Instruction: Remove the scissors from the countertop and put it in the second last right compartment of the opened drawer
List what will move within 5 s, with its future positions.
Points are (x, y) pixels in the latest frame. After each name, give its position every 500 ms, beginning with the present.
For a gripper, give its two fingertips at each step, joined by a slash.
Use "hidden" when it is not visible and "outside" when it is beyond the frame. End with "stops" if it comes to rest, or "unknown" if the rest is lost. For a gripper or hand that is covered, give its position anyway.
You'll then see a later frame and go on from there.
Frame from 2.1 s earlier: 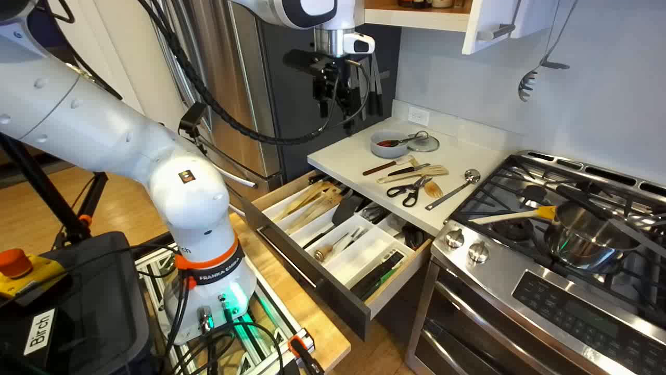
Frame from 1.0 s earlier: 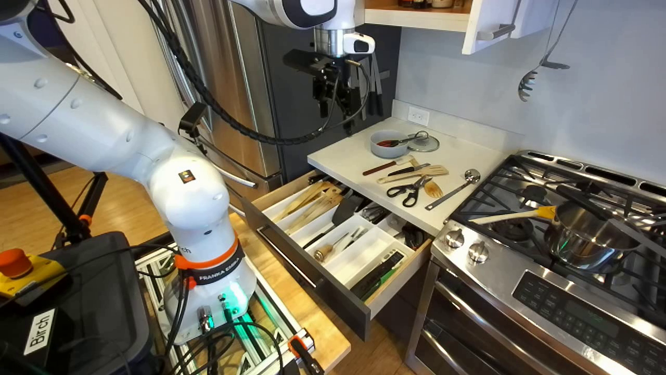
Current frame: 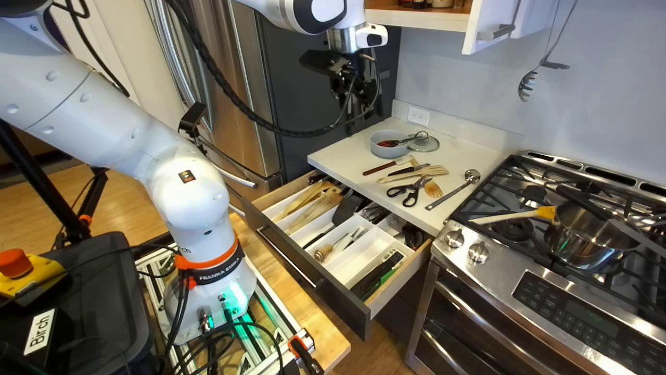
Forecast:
gripper: (368, 118)/(346, 109) (378, 155)/(358, 142) (378, 172)/(359, 159) (406, 175)/(381, 166) (416, 184)/(391, 175) (415, 192)/(391, 184) (415, 195)/(392, 189) (413, 194)/(391, 187) (412, 197)/(391, 187) (411, 200)/(392, 191) (410, 202)/(395, 194)

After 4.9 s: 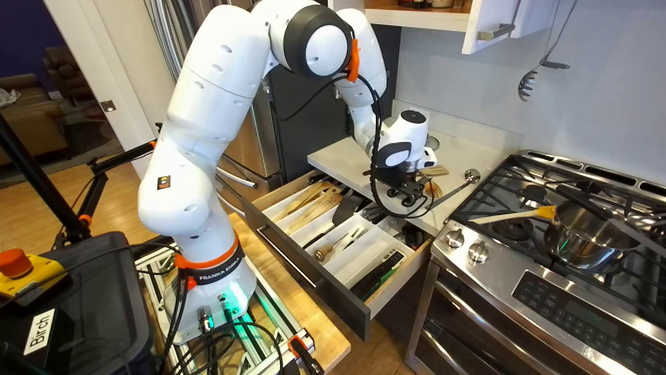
black-handled scissors: (409, 191) (399, 184) (390, 176) (375, 170) (342, 166) (326, 188) (339, 207) (360, 230) (373, 239) (374, 236) (371, 233)
gripper: (410, 202)/(395, 194) (406, 200)/(398, 196) (399, 185)/(391, 182) (381, 180)/(373, 177) (345, 175)/(336, 171) (325, 197)/(317, 190) (337, 216)/(331, 208) (359, 244)/(352, 237) (377, 253)/(370, 248) (379, 245)/(371, 241) (381, 232)/(373, 229)

